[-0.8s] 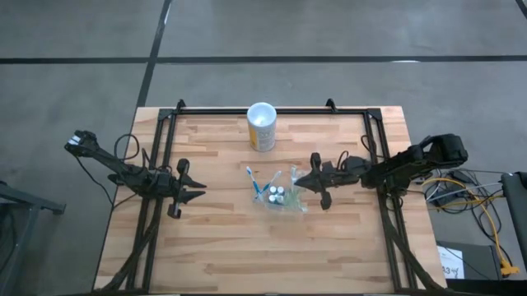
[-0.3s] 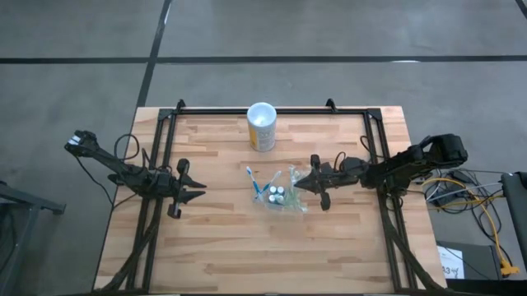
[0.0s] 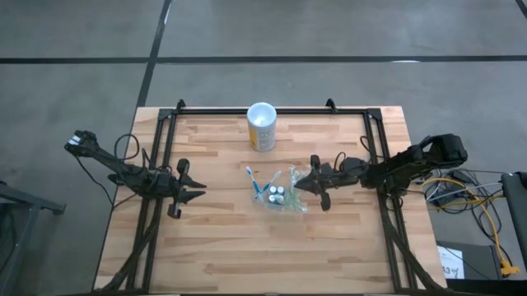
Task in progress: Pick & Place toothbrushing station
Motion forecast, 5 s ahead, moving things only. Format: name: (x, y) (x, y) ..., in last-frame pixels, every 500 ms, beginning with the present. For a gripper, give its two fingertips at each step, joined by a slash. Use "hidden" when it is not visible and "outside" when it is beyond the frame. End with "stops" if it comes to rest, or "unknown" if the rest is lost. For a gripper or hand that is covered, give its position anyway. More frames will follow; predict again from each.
robot's right gripper: (294, 186)/(294, 185) (295, 187)/(293, 181) (300, 186)/(298, 179) (311, 167)/(309, 161) (310, 166)/(309, 164) (324, 164)/(324, 164) (331, 165)/(331, 165) (333, 168)/(333, 168) (334, 170)/(334, 170) stops

